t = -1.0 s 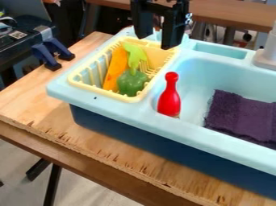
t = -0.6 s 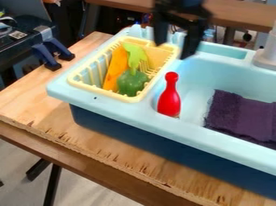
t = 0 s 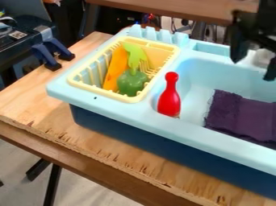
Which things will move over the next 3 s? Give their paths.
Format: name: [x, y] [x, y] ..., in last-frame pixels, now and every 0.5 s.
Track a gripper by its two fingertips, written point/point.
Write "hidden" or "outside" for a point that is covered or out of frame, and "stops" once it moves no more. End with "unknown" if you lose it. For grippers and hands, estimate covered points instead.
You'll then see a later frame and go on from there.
purple cloth: [247, 117] [247, 117] [247, 119] [246, 123] [247, 126] [250, 130] [252, 132]
black robot gripper: [235, 63]/[267, 80] [241, 87]/[268, 107] [238, 102]/[267, 122] [233, 116]/[265, 135] [231, 127]/[266, 145] [233, 133]/[270, 151] [234, 137]/[273, 154]

